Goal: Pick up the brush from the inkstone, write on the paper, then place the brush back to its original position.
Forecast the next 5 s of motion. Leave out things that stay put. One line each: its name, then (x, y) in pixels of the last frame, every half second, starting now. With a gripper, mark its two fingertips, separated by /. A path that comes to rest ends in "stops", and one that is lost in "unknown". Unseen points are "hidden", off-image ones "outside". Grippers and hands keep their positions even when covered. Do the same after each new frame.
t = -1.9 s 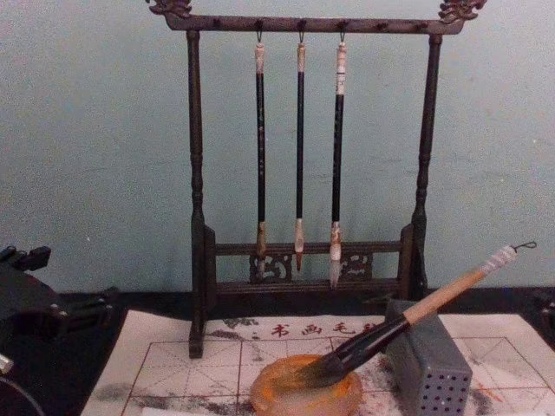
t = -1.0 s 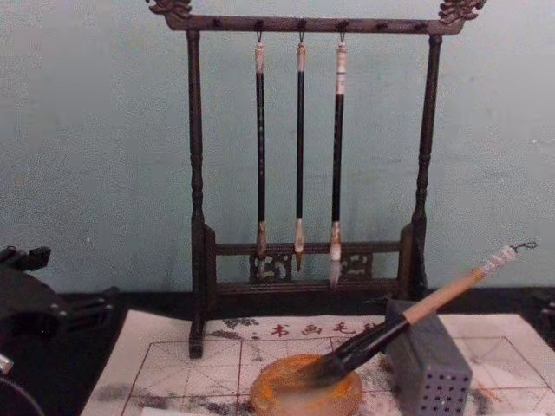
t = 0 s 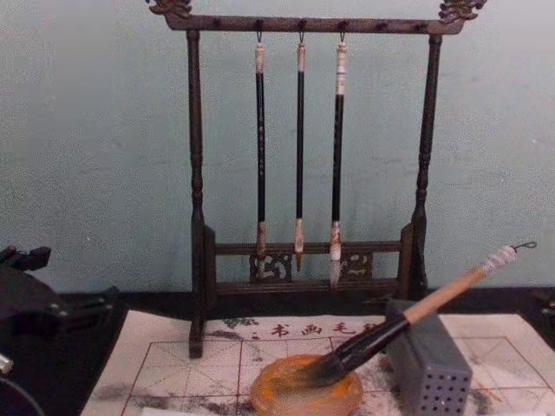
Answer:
robot's right gripper: (541, 296)/outside (541, 282)/outside (538, 259)/outside (513, 248)/(547, 285) (493, 245)/(517, 289) (470, 244)/(493, 288) (464, 242)/(486, 284) (464, 241)/(487, 284) (464, 241)/(487, 284) (465, 245)/(483, 279) (472, 256)/(479, 271)

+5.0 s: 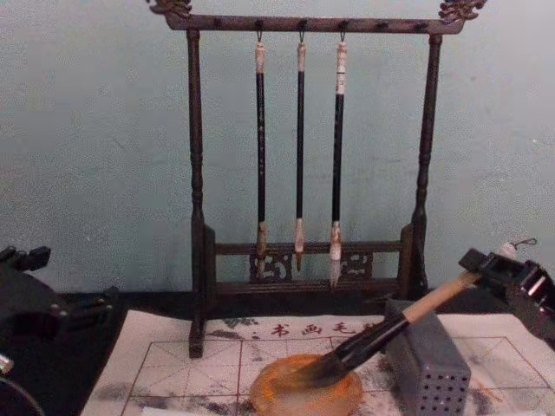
large calligraphy brush with wooden handle: (392, 324) (394, 319) (396, 313) (403, 290) (412, 273) (422, 272) (432, 279) (436, 297) (435, 312) (433, 322) (435, 331)
robot's right gripper: (472, 256)/(479, 271) (475, 260)/(479, 268) (477, 256)/(481, 265) (489, 230)/(491, 239) (505, 196)/(507, 205) (505, 182)/(509, 189) (502, 181)/(507, 186) (494, 192)/(500, 194) (486, 203)/(493, 203) (479, 210)/(486, 209) (472, 222)/(479, 220)

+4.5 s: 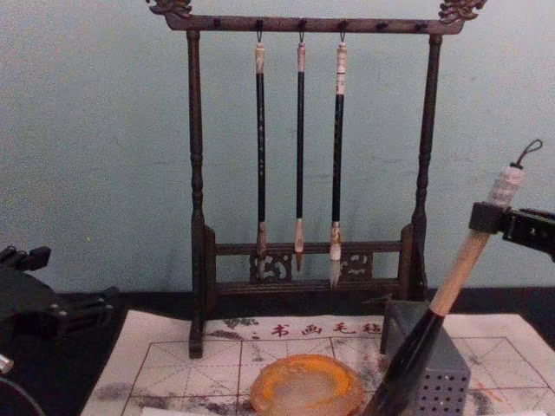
large calligraphy brush with wooden handle: (433, 322) (435, 331) (438, 339) (447, 341) (460, 339) (458, 327) (448, 299) (438, 268) (423, 249) (402, 267) (394, 286)
robot's right gripper: (479, 210)/(486, 209) (472, 222)/(479, 220) (476, 234)/(483, 231) (491, 233)/(499, 231) (509, 233)/(517, 230) (506, 222)/(513, 220) (508, 186)/(515, 186) (510, 167)/(517, 169) (501, 158)/(507, 164) (482, 192)/(487, 199) (472, 215)/(477, 222)

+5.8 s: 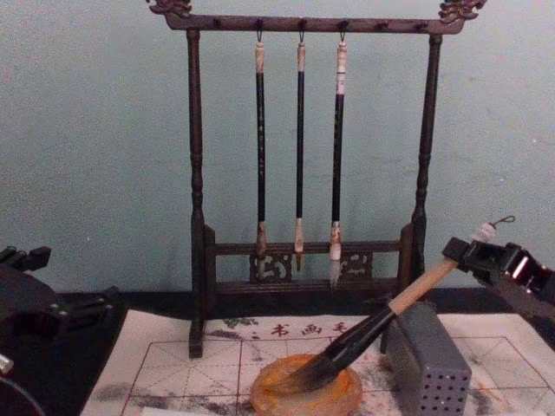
large calligraphy brush with wooden handle: (380, 318) (381, 320) (382, 321) (383, 323) (384, 326) stops
robot's right gripper: (455, 246)/(460, 253) (457, 254)/(462, 261) (457, 254)/(462, 261) (456, 254)/(462, 261) (447, 245)/(464, 268) (444, 238)/(471, 275) (444, 237)/(471, 274) (455, 256)/(491, 285) (470, 296)/(514, 305) (492, 311)/(547, 305) (489, 306)/(548, 300)

